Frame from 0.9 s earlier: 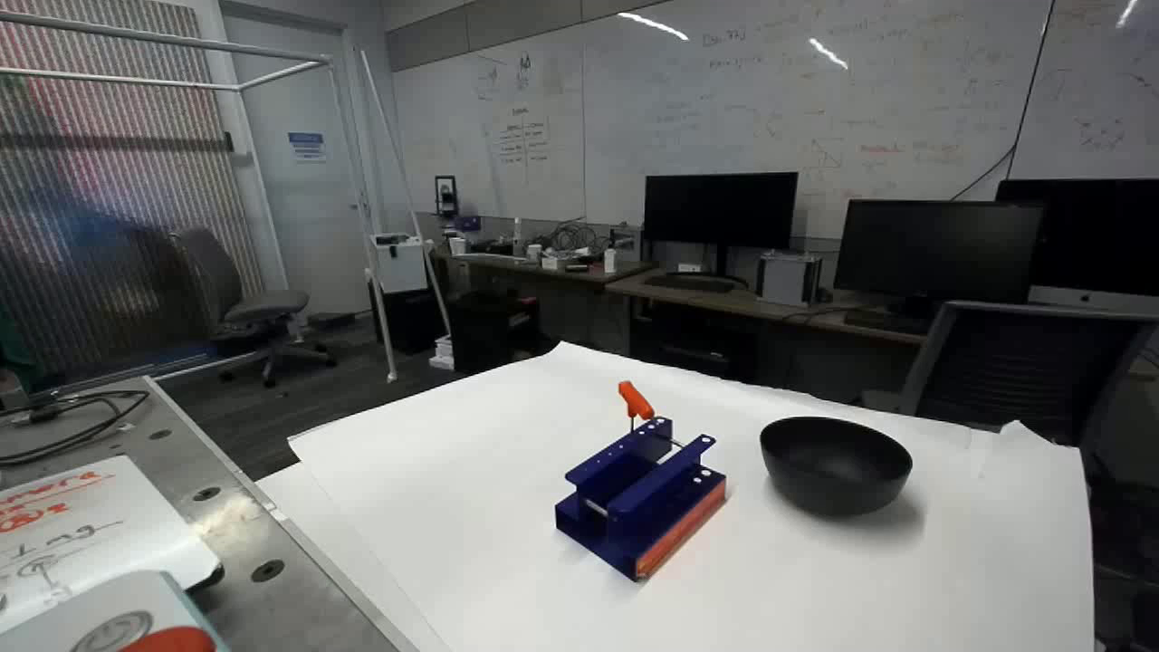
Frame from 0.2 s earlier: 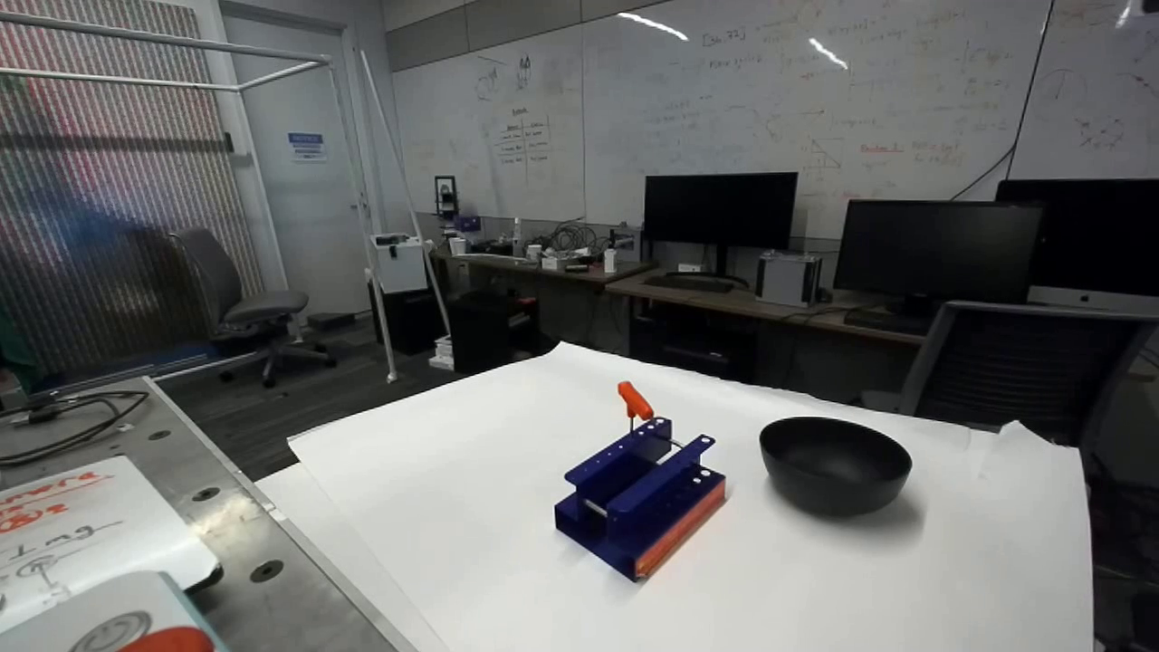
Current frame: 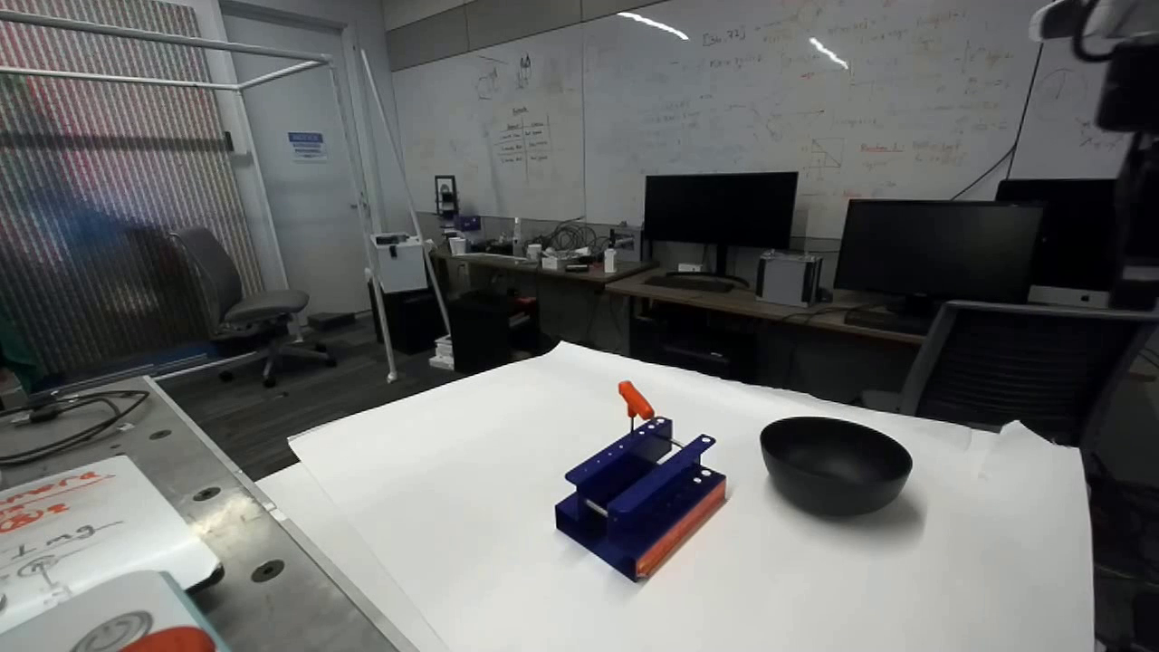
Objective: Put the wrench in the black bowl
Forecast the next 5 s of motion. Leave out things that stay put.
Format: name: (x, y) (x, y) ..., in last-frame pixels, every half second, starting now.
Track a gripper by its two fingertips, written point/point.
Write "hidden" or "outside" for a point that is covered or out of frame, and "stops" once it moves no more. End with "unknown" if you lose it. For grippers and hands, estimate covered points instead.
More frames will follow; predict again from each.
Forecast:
orange T-handle hex wrench: (636, 422) (636, 422) (636, 422) (636, 422) (636, 422) (633, 422) (695, 366) (773, 295) (821, 340) (811, 419) (798, 446)
gripper: (1119, 259)/(1123, 306) (884, 316)/(843, 359) (704, 373)/(638, 397) (645, 395)/(579, 412) (644, 393)/(589, 407) (641, 403)/(622, 408) (647, 381)/(632, 385) (763, 249)/(747, 256) (827, 306)/(813, 318) (803, 400)/(791, 411) (796, 403)/(768, 424)

